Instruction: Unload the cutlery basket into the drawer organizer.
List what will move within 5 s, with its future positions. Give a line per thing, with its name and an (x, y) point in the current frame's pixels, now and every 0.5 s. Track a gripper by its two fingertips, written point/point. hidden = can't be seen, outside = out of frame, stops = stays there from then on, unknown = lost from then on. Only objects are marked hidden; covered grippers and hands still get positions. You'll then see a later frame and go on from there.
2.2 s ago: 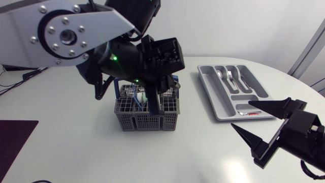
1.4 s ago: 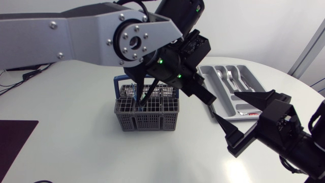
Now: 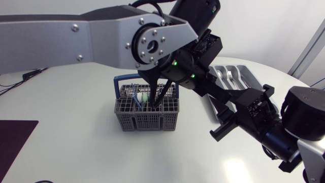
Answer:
small metal spoon: hidden hidden hidden (227, 108) (243, 110) (259, 102) (251, 110) (249, 112) stops
robot's left gripper: (208, 91)/(209, 92) (208, 90)/(210, 91) (207, 86)/(215, 91) (162, 41)/(179, 56) (130, 83)/(136, 104) (130, 86)/(137, 104) (132, 88)/(140, 105) (128, 92)/(137, 107) (129, 96)/(138, 112) (137, 104)/(141, 110) (140, 104)/(141, 106)
robot's right gripper: (209, 97)/(217, 91) (211, 97)/(214, 94) (213, 100)/(213, 99) (230, 111)/(230, 111) (240, 112)/(240, 112) (256, 105)/(256, 105) (249, 112)/(249, 111) (253, 111)/(252, 94) (251, 121)/(250, 100) (249, 127)/(249, 104) (249, 127)/(249, 104)

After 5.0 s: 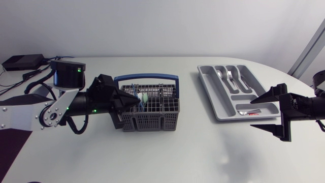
blue chopstick: (141, 105) (138, 100) (132, 84) (159, 84) (184, 94) (188, 92) (189, 92) (190, 94) (199, 98) (218, 93) (223, 85)
robot's left gripper: (140, 104)/(141, 106) (134, 96)/(135, 98) (121, 75)/(122, 76) (156, 76)/(157, 78) (182, 85)/(183, 86) (185, 81)/(186, 82) (186, 81)/(187, 82) (187, 83)/(188, 84) (169, 68)/(179, 76) (123, 64)/(135, 74) (123, 88)/(132, 103)
robot's right gripper: (249, 127)/(249, 104) (249, 127)/(249, 102) (238, 120)/(242, 92) (217, 109)/(224, 81) (194, 113)/(199, 92) (188, 107)/(191, 96) (187, 105)/(188, 100) (185, 103)/(185, 102) (191, 111)/(192, 110) (220, 98)/(220, 97) (222, 87)/(222, 87)

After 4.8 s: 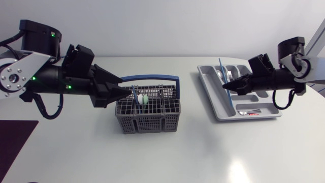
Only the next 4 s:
blue chopstick: (225, 82) (220, 90) (214, 98) (219, 100) stops
robot's left gripper: (123, 85)/(133, 98) (123, 89)/(132, 103) (124, 92)/(133, 107) (127, 93)/(138, 108) (134, 95)/(145, 104) (135, 97)/(146, 104) (136, 99)/(145, 104) (136, 99)/(142, 103) (138, 101)/(143, 103)
robot's right gripper: (223, 87)/(223, 87) (216, 93)/(216, 92) (211, 96)/(218, 94) (218, 91)/(232, 89) (223, 95)/(238, 93) (225, 96)/(240, 93) stops

